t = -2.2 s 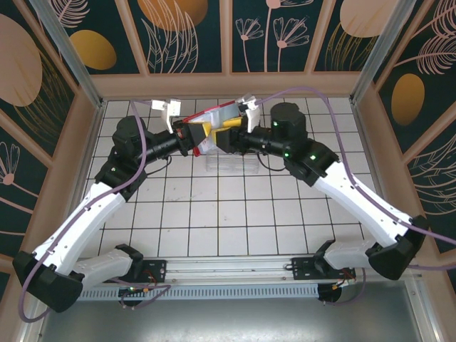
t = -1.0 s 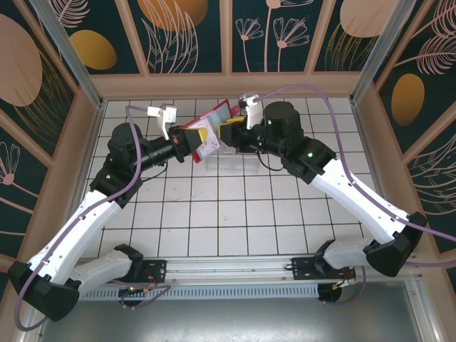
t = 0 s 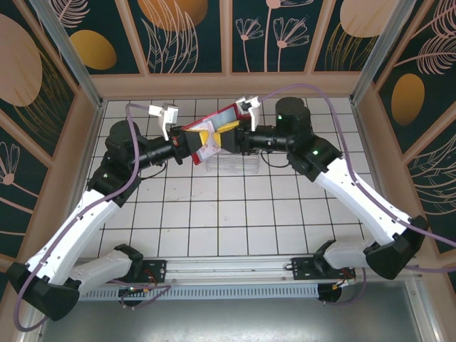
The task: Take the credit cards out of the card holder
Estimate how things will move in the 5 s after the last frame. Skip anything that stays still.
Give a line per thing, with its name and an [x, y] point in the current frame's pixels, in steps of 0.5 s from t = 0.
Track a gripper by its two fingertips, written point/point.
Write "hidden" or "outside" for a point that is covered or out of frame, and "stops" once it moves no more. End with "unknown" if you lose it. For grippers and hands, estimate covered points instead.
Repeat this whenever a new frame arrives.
red card holder: [215, 133] [217, 138] [216, 138] [216, 139] [216, 139] [217, 140] [216, 140] [217, 140] [218, 141] stops
pink patterned credit card: [205, 141] [206, 148] [206, 148] [206, 148] [208, 148] [212, 147] [212, 146] [213, 146] stops
robot's left gripper: [206, 133]/[206, 134] [206, 140]/[207, 141] [206, 139]/[207, 140] [207, 139]/[208, 140] [207, 139]/[207, 140] [206, 140]/[207, 142] [205, 141]/[206, 143] stops
robot's right gripper: [214, 136]/[218, 133] [219, 142]/[221, 137] [217, 145]/[218, 141] [216, 147]/[216, 145] [217, 146]/[217, 146] [223, 146]/[223, 145] [226, 143]/[227, 141] [225, 145]/[226, 142] [224, 146]/[225, 144] stops

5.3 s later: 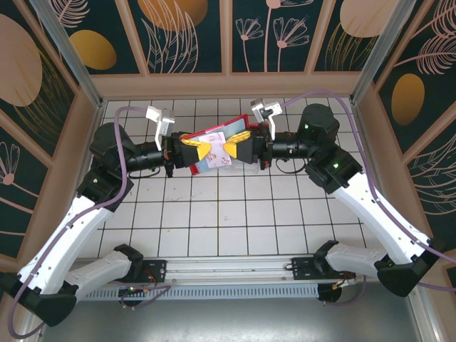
pink patterned credit card: [215, 150] [215, 150] [215, 150] [214, 151] [215, 151] [215, 150] [215, 149] [217, 148] [221, 145] [230, 142] [243, 137]
robot's right gripper: [225, 147]/[225, 146] [225, 148]/[225, 147] [226, 148]/[225, 147] [226, 148]/[226, 146] [226, 148]/[226, 146] [226, 147]/[226, 146] [226, 145]/[226, 144] [228, 143]/[228, 142] [235, 140]/[235, 139] [242, 136]/[242, 136] [255, 134]/[255, 134]

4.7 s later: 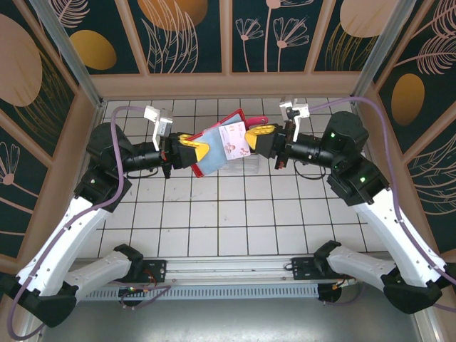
red card holder: [217, 143] [214, 142] [177, 131] [165, 142] [164, 150] [164, 150] [163, 150] [167, 151] [177, 154] [201, 154] [215, 152]
pink patterned credit card: [234, 140] [249, 135] [242, 134] [233, 139] [222, 141] [222, 143] [222, 145] [222, 146] [222, 146] hidden hidden
robot's left gripper: [207, 146]/[207, 147] [204, 143]/[204, 144] [170, 135]/[171, 136] [155, 156]/[157, 156] [154, 160]/[155, 160] [152, 160]/[154, 160] [153, 160]/[154, 161] [153, 160]/[154, 161] [166, 161]/[167, 162] [197, 155]/[198, 156] [201, 151]/[201, 152]
robot's right gripper: [247, 135]/[247, 135] [259, 132]/[259, 132] [249, 132]/[249, 131] [237, 139]/[237, 138] [223, 135]/[223, 134] [218, 139]/[218, 139] [219, 144]/[219, 144] [216, 142]/[216, 136] [220, 126]/[222, 118] [246, 140]/[250, 130] [244, 158]/[247, 140]

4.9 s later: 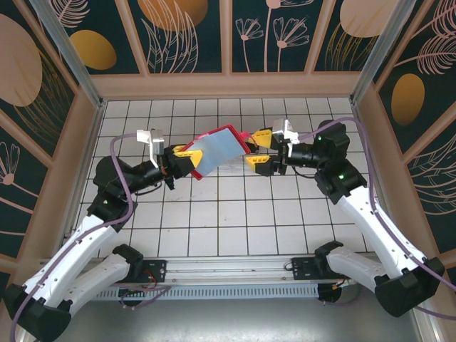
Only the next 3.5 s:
red card holder: [214, 151] [217, 154] [221, 168] [226, 198] [235, 200] [244, 202] stops
robot's left gripper: [200, 151]/[200, 151] [204, 150]/[205, 153] [188, 145]/[197, 154] [176, 144]/[189, 149] [170, 152]/[185, 153] [145, 153]/[171, 149] [120, 164]/[145, 156] [116, 163]/[141, 155]
robot's right gripper: [246, 159]/[249, 141] [236, 152]/[236, 152] [240, 168]/[240, 168] [239, 197]/[239, 196] [255, 201]/[258, 202] [284, 174]/[302, 178] [317, 160]/[340, 169] [312, 155]/[335, 160]

